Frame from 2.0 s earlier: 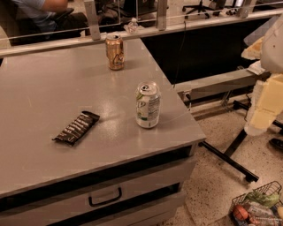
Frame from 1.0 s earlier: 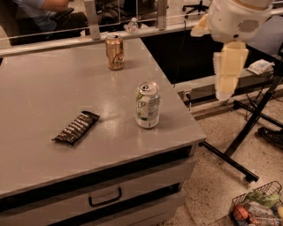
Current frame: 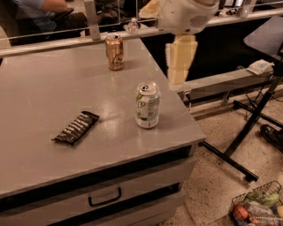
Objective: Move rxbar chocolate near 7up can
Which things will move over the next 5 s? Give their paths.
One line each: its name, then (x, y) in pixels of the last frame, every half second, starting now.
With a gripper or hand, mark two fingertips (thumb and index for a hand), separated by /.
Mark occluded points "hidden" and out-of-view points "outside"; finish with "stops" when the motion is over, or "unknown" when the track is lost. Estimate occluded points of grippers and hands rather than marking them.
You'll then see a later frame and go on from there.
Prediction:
robot gripper: (176, 88)/(141, 15) (160, 89)/(123, 16) (145, 89)/(105, 16) (129, 90)/(86, 19) (117, 100)/(72, 36) (111, 114)/(63, 59) (107, 123)/(59, 78) (104, 128)/(57, 89) (104, 131)/(58, 92) (104, 134)/(60, 96) (102, 137)/(59, 99)
human hand: outside outside outside (80, 12)/(84, 12) (79, 12)/(83, 12) (78, 12)/(82, 13) outside outside outside (115, 3)/(119, 5) (114, 4)/(119, 5)

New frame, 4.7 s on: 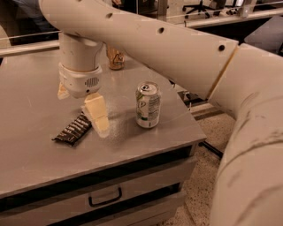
robot gripper: (104, 135)/(60, 97) (98, 137)/(62, 104) (87, 134)/(70, 117) (79, 129)/(75, 124) (76, 128)/(74, 124) (76, 126)/(74, 122) (77, 123)/(74, 119) (87, 128)/(63, 108) (98, 130)/(45, 92) (95, 132)/(40, 96) (94, 133)/(38, 99)

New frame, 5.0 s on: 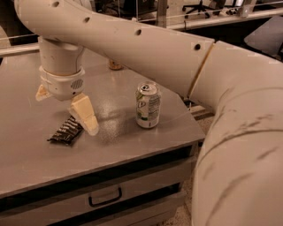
black chocolate rxbar: (71, 127) (70, 126) (68, 125) (66, 123) (66, 121) (74, 121) (76, 121) stops
robot gripper: (94, 133)/(38, 99) (85, 134)/(47, 110) (73, 132)/(60, 123) (67, 128)/(64, 124) (67, 125)/(65, 122) (82, 121)/(80, 118) (101, 119)/(99, 115) (106, 118)/(103, 114) (100, 116)/(98, 112) (102, 121)/(83, 103) (104, 126)/(68, 94)

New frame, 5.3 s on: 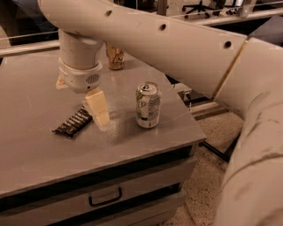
black chocolate rxbar: (76, 121) (76, 121) (76, 121) (76, 121) (78, 123) (76, 122) (97, 121) (109, 119) (114, 117) (117, 121) (118, 123)
silver and green 7up can: (148, 105) (148, 105) (148, 105) (148, 105) (148, 105) (148, 105) (148, 105) (148, 105) (148, 105) (153, 104) (155, 104)
robot gripper: (105, 129)/(58, 87) (102, 131)/(57, 91) (99, 133)/(55, 95) (91, 132)/(64, 109) (86, 130)/(72, 118) (85, 129)/(70, 117) (105, 128)/(91, 116) (116, 126)/(102, 113) (122, 124)/(108, 111) (124, 125)/(106, 107) (128, 116)/(104, 87)

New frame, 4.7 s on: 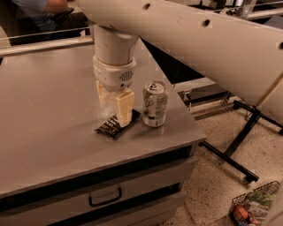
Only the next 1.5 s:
robot gripper: (125, 125)/(105, 106) (129, 112)/(104, 77) (134, 99)/(103, 49) (137, 90)/(103, 30)

